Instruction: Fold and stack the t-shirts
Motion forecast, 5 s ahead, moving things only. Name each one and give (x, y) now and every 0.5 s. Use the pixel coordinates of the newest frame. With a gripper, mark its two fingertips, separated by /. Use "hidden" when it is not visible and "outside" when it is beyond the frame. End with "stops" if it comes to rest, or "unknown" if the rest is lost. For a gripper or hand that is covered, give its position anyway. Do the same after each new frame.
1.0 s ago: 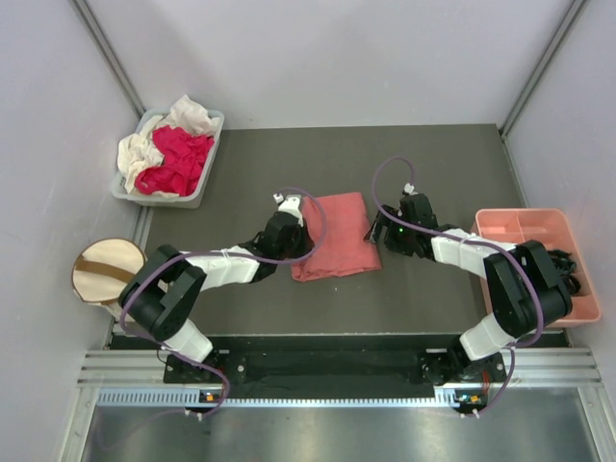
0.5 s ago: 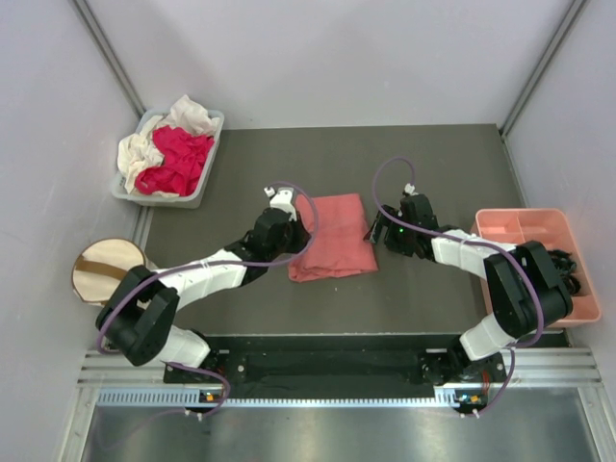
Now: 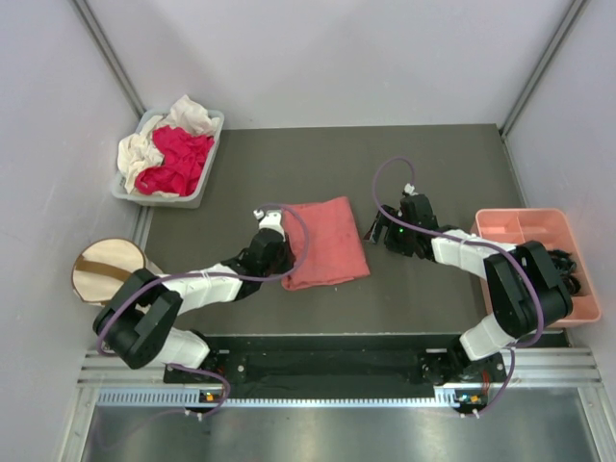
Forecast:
folded coral t-shirt: (321, 244) (321, 244) (322, 244) (322, 244) (322, 244) (322, 244) (320, 245) (331, 230) (349, 206) (366, 185) (401, 167)
robot's left gripper: (289, 257)/(294, 257) (266, 243)/(294, 241) (269, 250)/(296, 249) (268, 249)/(294, 249) (263, 254)/(289, 252) (261, 255)/(286, 254) (260, 256)/(285, 254) (253, 254)/(285, 252) (235, 231)/(269, 222) (228, 252)/(262, 243) (238, 254)/(272, 248)
robot's right gripper: (366, 238)/(389, 246) (364, 238)/(387, 246) (360, 240)/(382, 246) (357, 238)/(378, 245) (342, 234)/(361, 237) (339, 240)/(355, 242) (327, 242)/(342, 244) (337, 248)/(337, 248) (348, 223)/(348, 223) (387, 183)/(388, 183) (418, 164)/(418, 164)

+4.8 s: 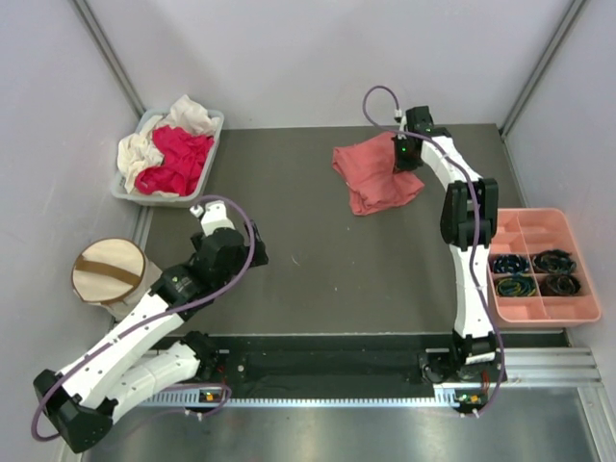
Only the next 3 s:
folded coral t-shirt: (377, 173) (438, 156) (449, 149) (477, 150) stops
robot's left gripper: (229, 253)/(263, 245) (245, 255)/(278, 250) (246, 256)/(279, 251) (247, 257)/(280, 253) (245, 254)/(279, 250) (245, 242)/(279, 238) (238, 245)/(272, 240)
robot's right gripper: (398, 172)/(398, 172) (457, 161)/(458, 161) (470, 154)/(471, 154) (497, 156)/(502, 156) (487, 147)/(517, 154) (448, 126)/(482, 135) (385, 218)/(419, 220)

